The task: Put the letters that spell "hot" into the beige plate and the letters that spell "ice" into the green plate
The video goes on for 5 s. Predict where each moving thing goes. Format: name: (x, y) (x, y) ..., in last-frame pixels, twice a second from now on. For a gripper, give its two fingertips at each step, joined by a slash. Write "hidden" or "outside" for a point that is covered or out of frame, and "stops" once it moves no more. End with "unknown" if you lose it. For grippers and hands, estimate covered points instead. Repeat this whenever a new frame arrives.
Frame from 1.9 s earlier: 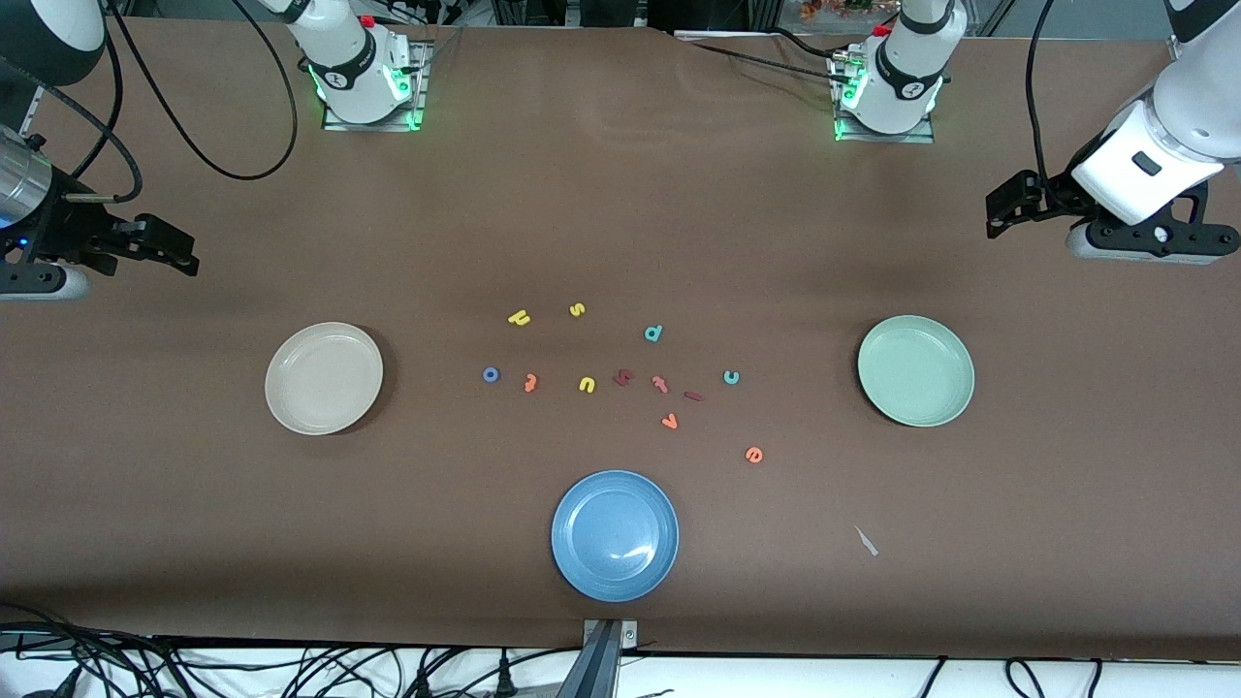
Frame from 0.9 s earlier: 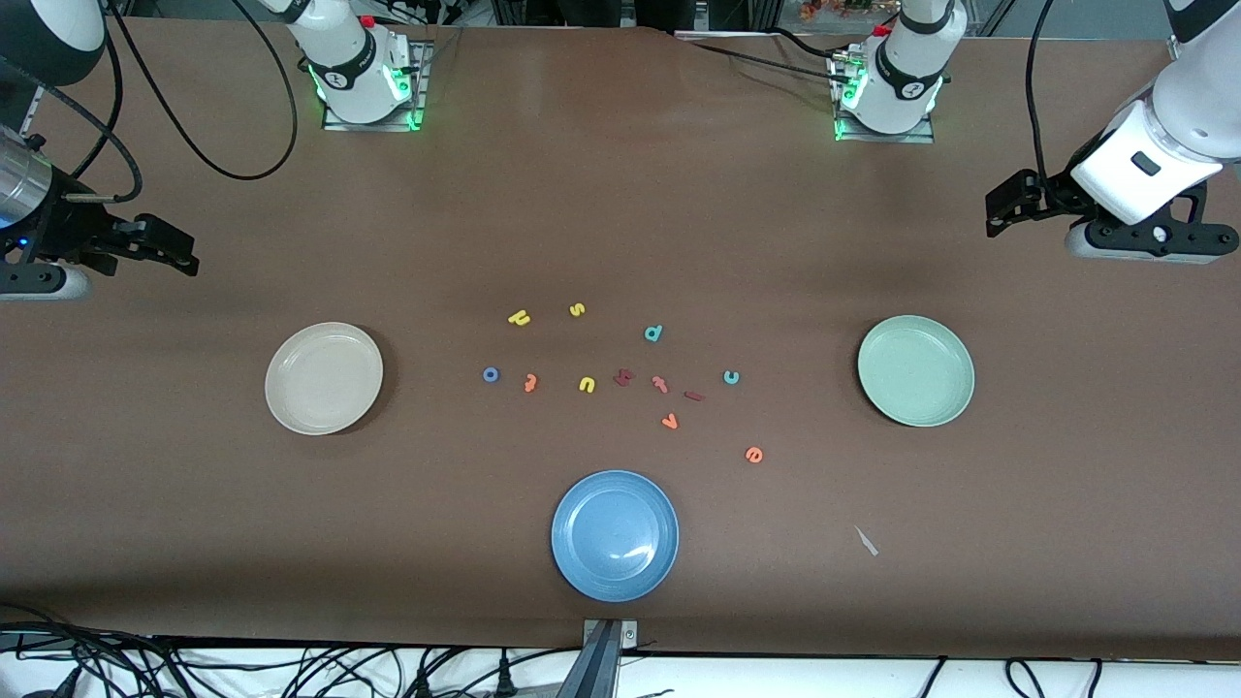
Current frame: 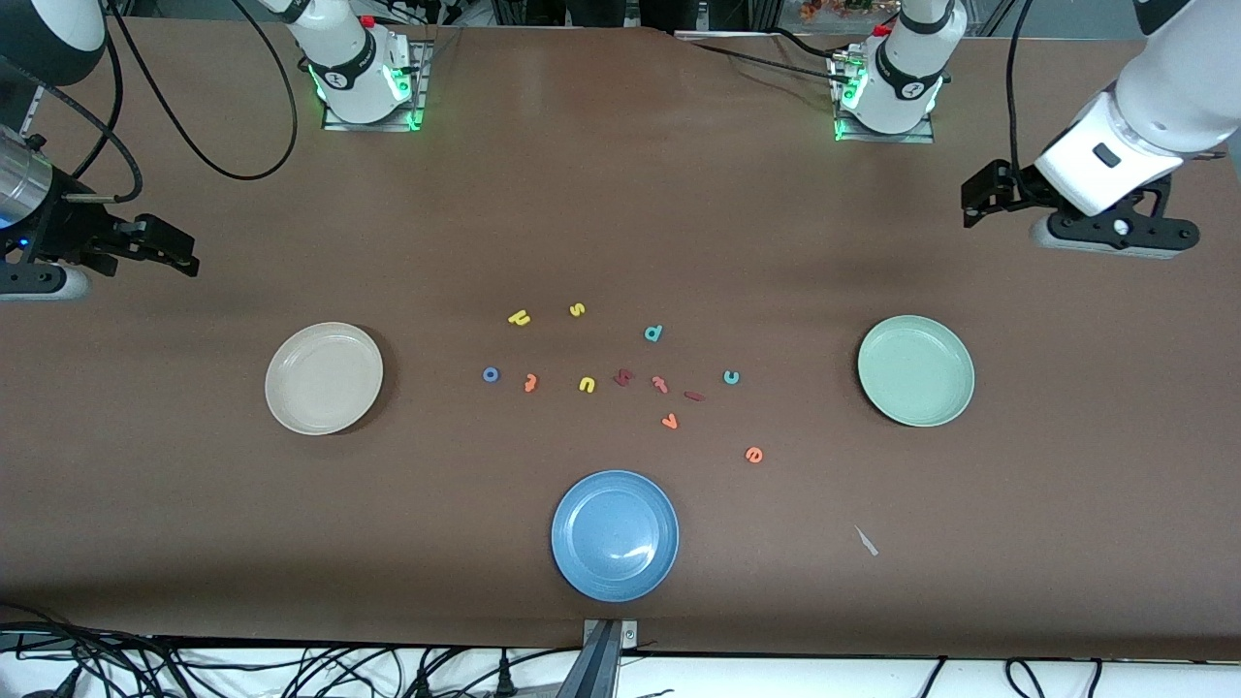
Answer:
robot's left gripper: (969, 220)/(1048, 227) (947, 225)/(1023, 233) (890, 305)/(960, 318) (871, 332)/(939, 346) (772, 358)/(827, 377) (729, 362)/(780, 369) (713, 358)/(753, 364) (720, 364)/(755, 370) stops
robot's right gripper: (120, 270)/(194, 270) (217, 299)/(284, 292) (337, 310)/(401, 303) (420, 305)/(479, 312) (464, 294)/(513, 315) (476, 283)/(513, 316) (492, 276)/(523, 311) (505, 282)/(532, 318) (510, 293)/(536, 329) (508, 299)/(530, 330) (514, 309)/(527, 327)

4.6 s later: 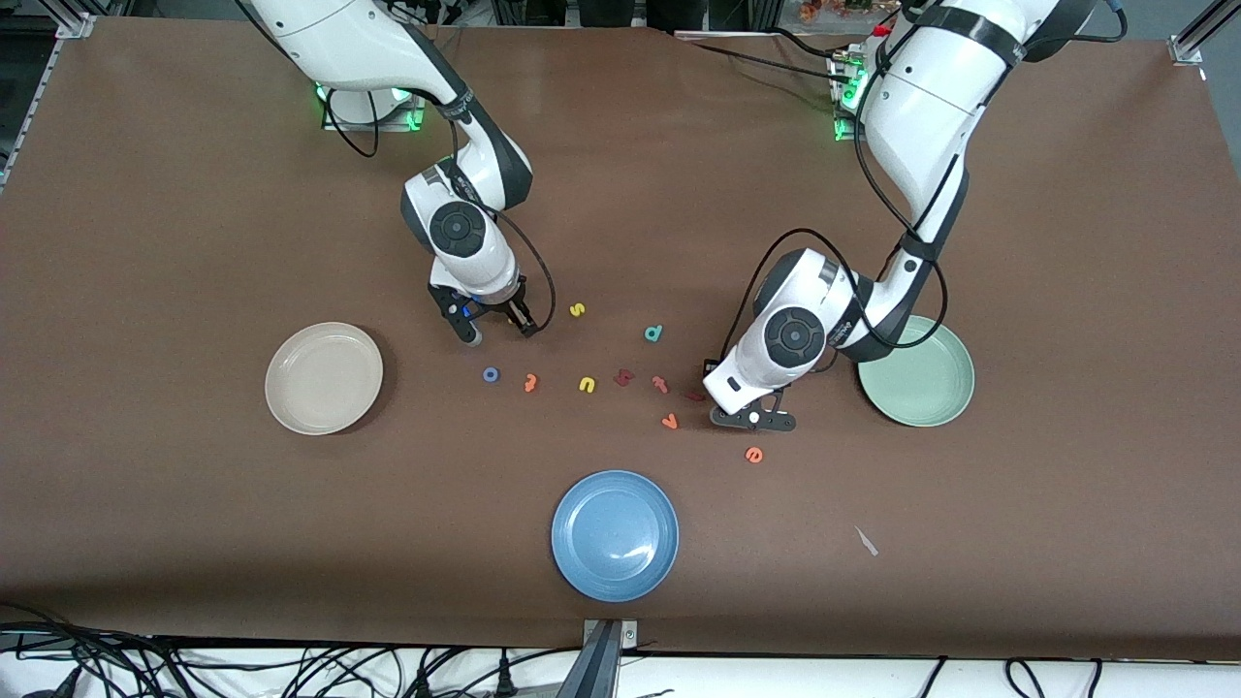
robot's left gripper: (722, 375)/(751, 378) (719, 373)/(745, 375) (724, 373)/(737, 374) (742, 373)/(755, 374) (840, 387)/(853, 390) (895, 376)/(908, 379) (884, 367)/(920, 376) (849, 377)/(900, 396) (772, 390)/(821, 417) (748, 438)/(792, 462) (743, 441)/(778, 462)
robot's right gripper: (509, 301)/(529, 329) (514, 310)/(527, 328) (518, 316)/(526, 327) (519, 316)/(526, 327) (518, 316)/(526, 326) (501, 311)/(510, 322) (413, 314)/(426, 321) (346, 330)/(362, 333) (310, 361)/(326, 362) (297, 368)/(336, 370) (334, 353)/(385, 363)

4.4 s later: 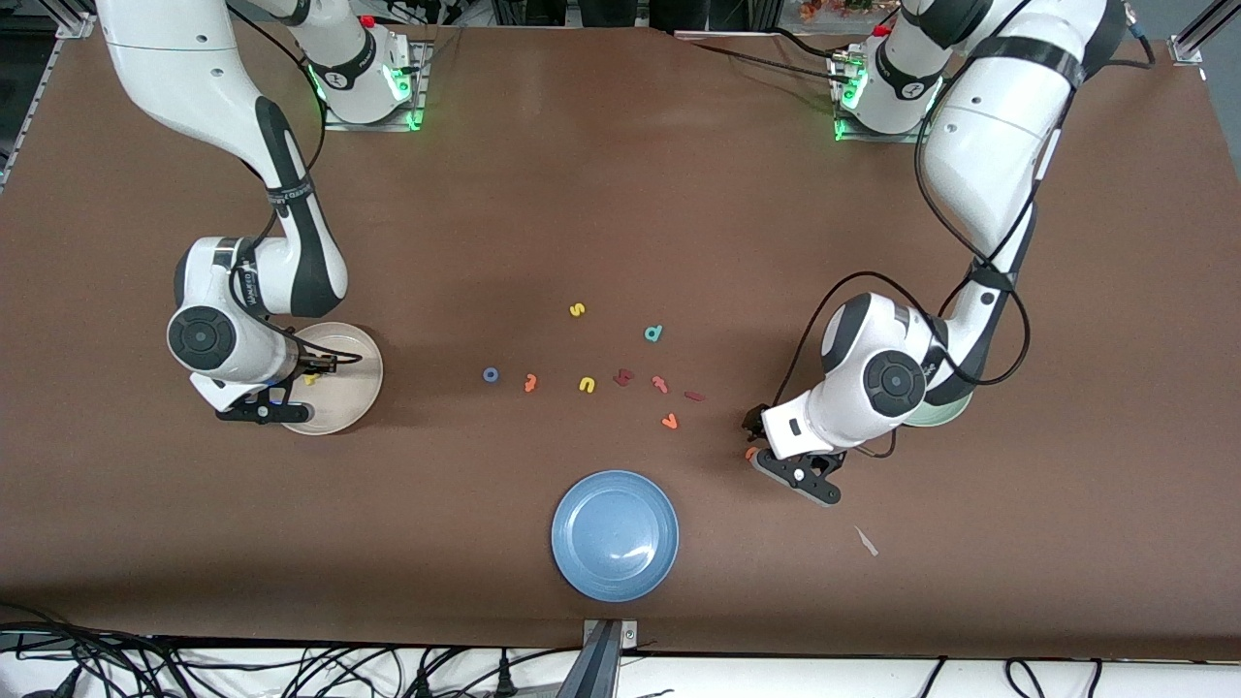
robot's left gripper: (754, 432)/(799, 457) (740, 440)/(779, 462) (749, 443)/(775, 459) (751, 446)/(770, 457) (764, 457)/(777, 464) (833, 421)/(847, 428) (894, 371)/(908, 377) (928, 347)/(940, 353) (918, 342)/(944, 354) (875, 343)/(922, 369) (786, 335)/(831, 367)
robot's right gripper: (295, 368)/(324, 370) (315, 357)/(368, 365) (382, 343)/(432, 357) (440, 342)/(486, 362) (455, 345)/(499, 364) (459, 351)/(501, 369) (466, 354)/(501, 369) (475, 360)/(499, 372) (476, 361)/(499, 372) stops

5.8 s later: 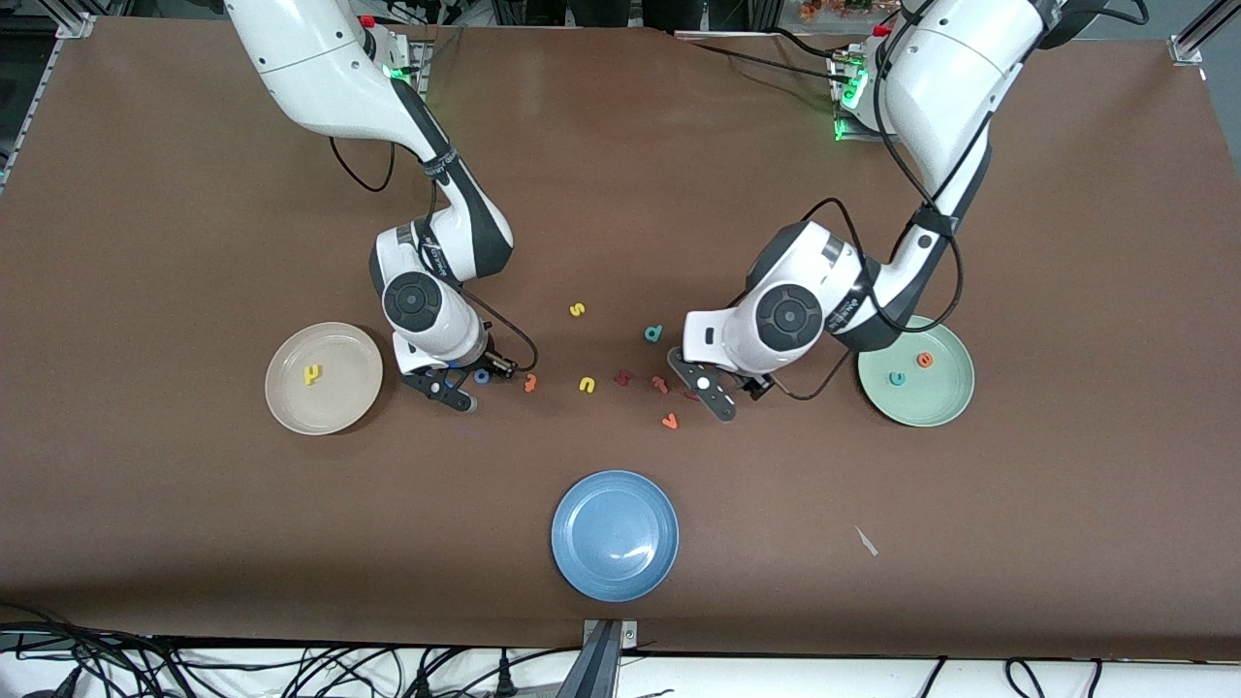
robot's left gripper: (705, 339)/(741, 379) (689, 368)/(710, 415) (691, 387)/(697, 417) (683, 385)/(687, 410) (685, 387)/(688, 403) (692, 388)/(693, 393) (706, 391)/(707, 395) (792, 369)/(794, 373) (884, 353)/(887, 356) (911, 341)/(914, 344) (900, 344)/(902, 347)

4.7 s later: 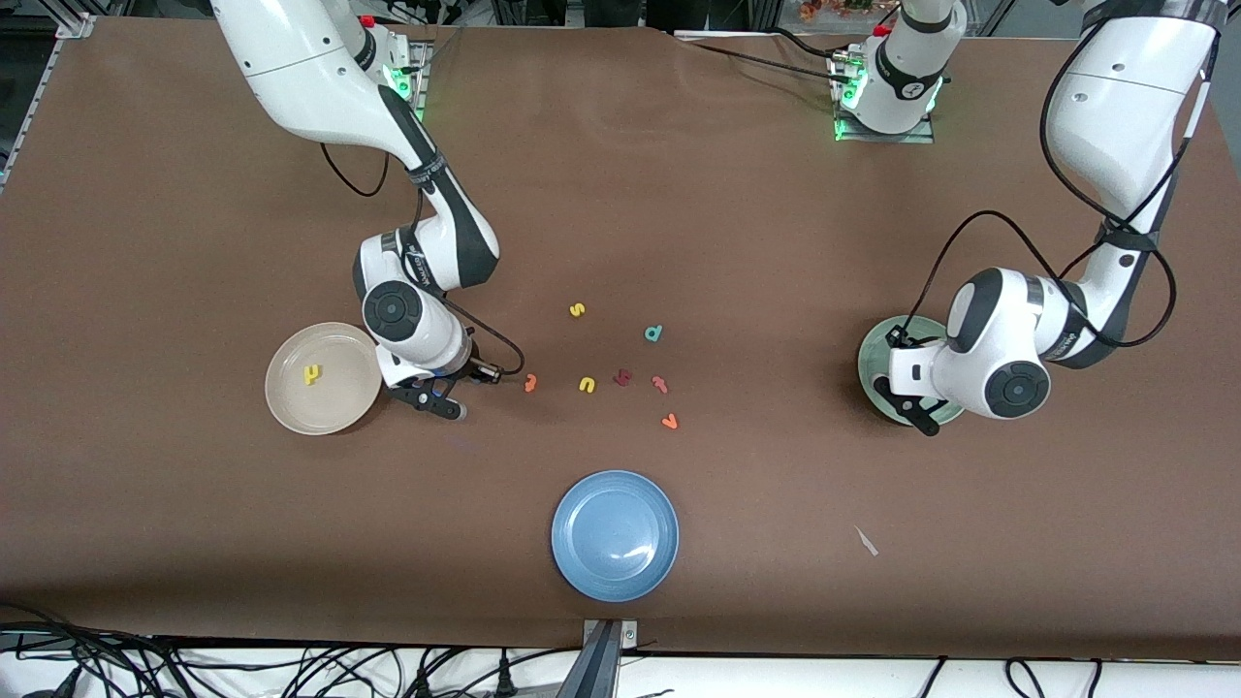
robot's left gripper: (902, 342)/(905, 345) (898, 346)/(901, 349) (893, 335)/(924, 361) (925, 339)/(976, 377) (949, 369)/(1016, 400) (982, 348)/(1059, 375) (1020, 296)/(1105, 317) (1005, 251)/(1083, 264) (1003, 241)/(1081, 253) (1000, 248)/(1076, 260) (1003, 263)/(1080, 275)
robot's right gripper: (471, 372)/(485, 378) (445, 377)/(460, 380) (367, 375)/(383, 373) (327, 366)/(346, 362) (343, 364)/(396, 360) (434, 357)/(485, 365) (489, 370)/(537, 380) (506, 373)/(548, 383) (511, 375)/(542, 382) (516, 377)/(537, 383) (522, 380)/(532, 382)

